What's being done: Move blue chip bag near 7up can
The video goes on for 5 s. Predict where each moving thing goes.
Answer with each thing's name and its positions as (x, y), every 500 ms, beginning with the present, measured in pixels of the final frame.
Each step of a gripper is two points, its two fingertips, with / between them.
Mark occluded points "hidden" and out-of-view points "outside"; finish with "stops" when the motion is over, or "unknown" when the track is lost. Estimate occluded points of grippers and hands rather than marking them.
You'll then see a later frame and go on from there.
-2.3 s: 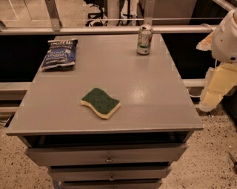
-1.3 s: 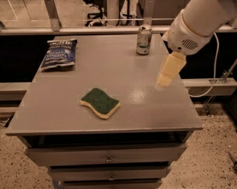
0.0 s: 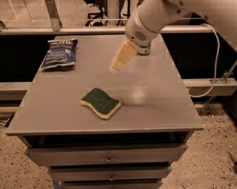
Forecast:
robot gripper with yellow fingers: (114, 72)/(112, 68) (88, 69)/(86, 65) (62, 66)/(60, 62) (49, 69)/(47, 65) (45, 70)/(44, 66) (46, 70)/(45, 64) (49, 68)/(49, 63) (51, 66)/(50, 64) stops

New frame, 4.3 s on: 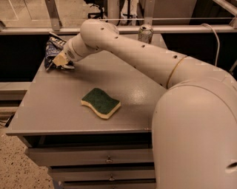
blue chip bag: (60, 52) (60, 52) (60, 53) (60, 53) (61, 54) (61, 54) (61, 54) (62, 54) (64, 49) (70, 41) (83, 30)
robot gripper with yellow fingers: (51, 66)/(51, 64) (51, 66)/(51, 64) (51, 66)/(50, 63) (50, 67)/(49, 62) (48, 68)/(47, 63) (49, 67)/(48, 62) (51, 68)/(50, 63) (54, 62)/(53, 59) (57, 52)/(57, 50) (64, 42)/(63, 40) (77, 29)/(77, 27)

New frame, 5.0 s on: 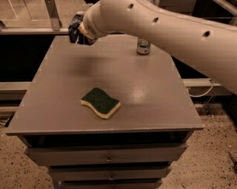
blue chip bag: (83, 30) (104, 23) (125, 17) (145, 27) (157, 38) (157, 44) (154, 48) (151, 51) (149, 51) (147, 52) (147, 53)
7up can: (145, 40) (145, 40) (145, 40) (145, 40) (145, 40) (145, 40) (144, 40) (143, 39) (141, 38) (139, 37) (138, 37)
robot gripper with yellow fingers: (77, 29)/(77, 27) (98, 21)/(98, 19) (118, 14)/(118, 12) (138, 26)/(138, 24) (150, 37)/(150, 35) (151, 44)/(151, 42) (148, 49)/(148, 47) (145, 51)/(145, 49) (143, 51)/(143, 49) (141, 52)/(141, 50) (136, 55)/(136, 52)

